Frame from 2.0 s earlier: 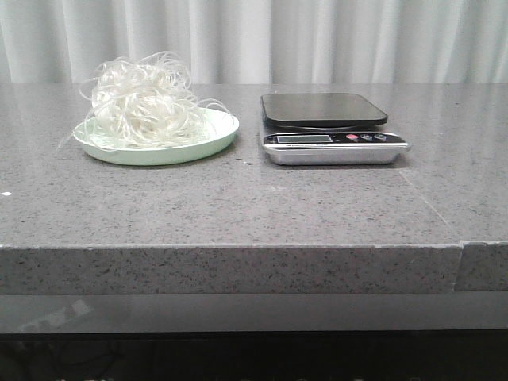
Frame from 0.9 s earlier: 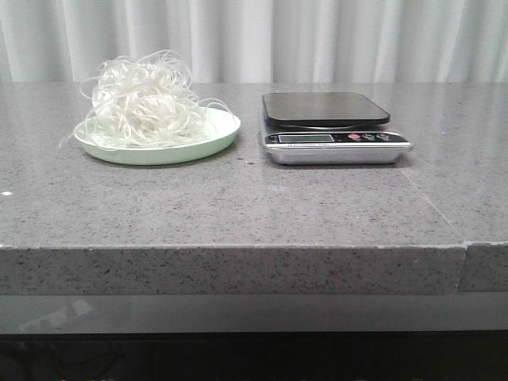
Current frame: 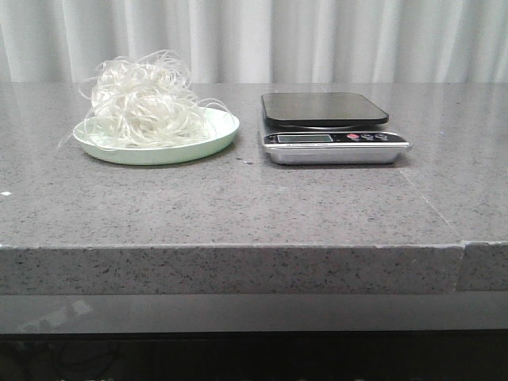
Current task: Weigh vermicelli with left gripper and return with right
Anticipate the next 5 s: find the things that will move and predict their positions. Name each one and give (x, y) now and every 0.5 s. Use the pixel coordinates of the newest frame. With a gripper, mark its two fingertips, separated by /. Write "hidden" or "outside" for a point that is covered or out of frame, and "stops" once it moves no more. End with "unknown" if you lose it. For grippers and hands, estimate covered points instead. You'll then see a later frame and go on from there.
white vermicelli bundle: (146, 104) (146, 104) (146, 104) (146, 104) (147, 105) (148, 108) (149, 110) (175, 105) (241, 95) (306, 86) (329, 82)
left gripper: outside outside outside (9, 43)/(86, 52) (62, 66)/(132, 76) (111, 93)/(161, 102) (132, 103)/(148, 106) (157, 93)/(173, 95) (223, 77)/(240, 79) (289, 61)/(306, 63) outside

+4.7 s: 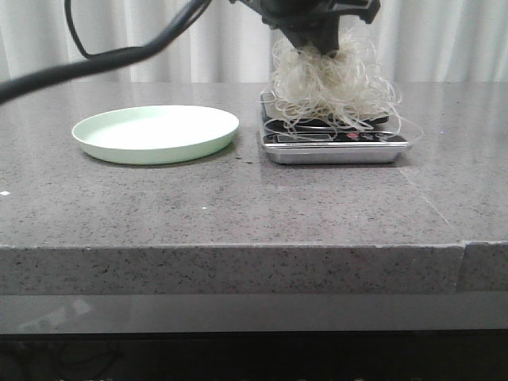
right gripper: outside outside outside outside outside outside outside outside outside (331, 43)/(392, 42) (307, 63)/(354, 63)

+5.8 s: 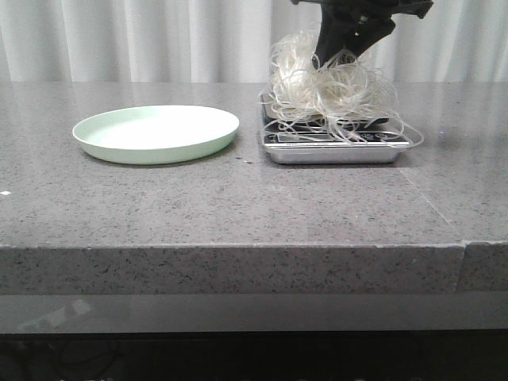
white vermicelli bundle: (330, 84) (280, 33) (161, 10) (165, 105) stops
right gripper: (318, 68)/(330, 67) outside outside (143, 71)/(156, 69) outside outside outside outside outside outside outside

